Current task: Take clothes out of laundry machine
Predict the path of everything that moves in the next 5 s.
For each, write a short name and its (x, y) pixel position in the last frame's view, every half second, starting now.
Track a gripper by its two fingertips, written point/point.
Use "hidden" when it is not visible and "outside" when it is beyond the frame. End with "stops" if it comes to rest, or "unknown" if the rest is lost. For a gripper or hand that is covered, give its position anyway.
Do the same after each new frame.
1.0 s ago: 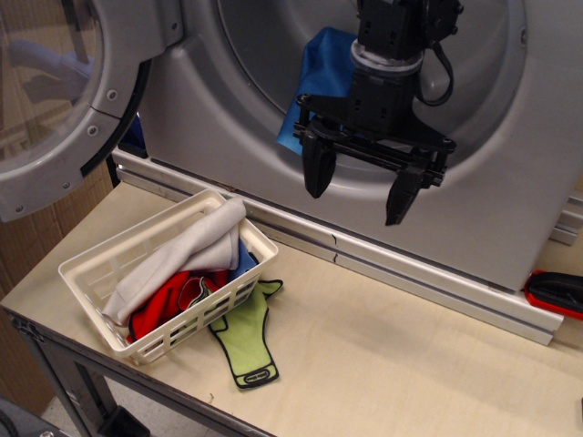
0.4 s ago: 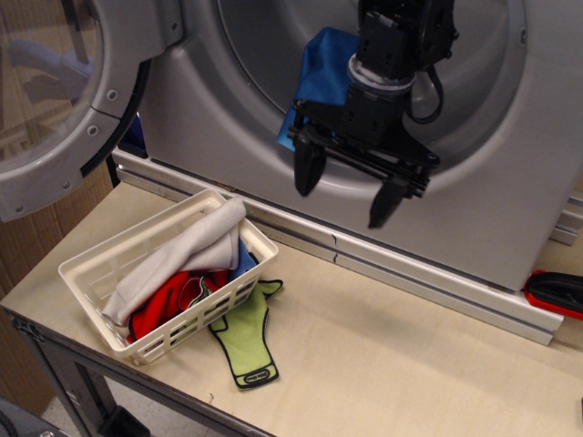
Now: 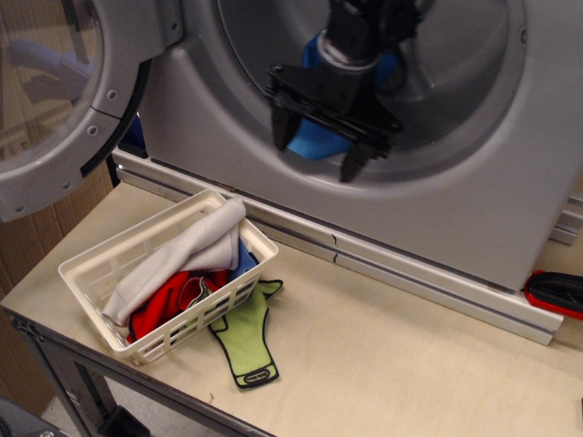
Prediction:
blue cloth: (334, 91) (335, 91) (337, 93) (329, 98) (299, 133) (267, 221) (180, 288) (178, 260) (187, 242) (186, 245) (183, 248)
black robot gripper: (280, 150)/(345, 181) (275, 103)/(334, 131) (308, 101)/(353, 124) (305, 114)/(321, 122) (272, 132)/(288, 137) (242, 217)/(261, 221) (150, 298)/(171, 295) (142, 274)/(161, 271) (153, 269)/(171, 268) (143, 276)/(171, 272) (119, 240)/(198, 229)

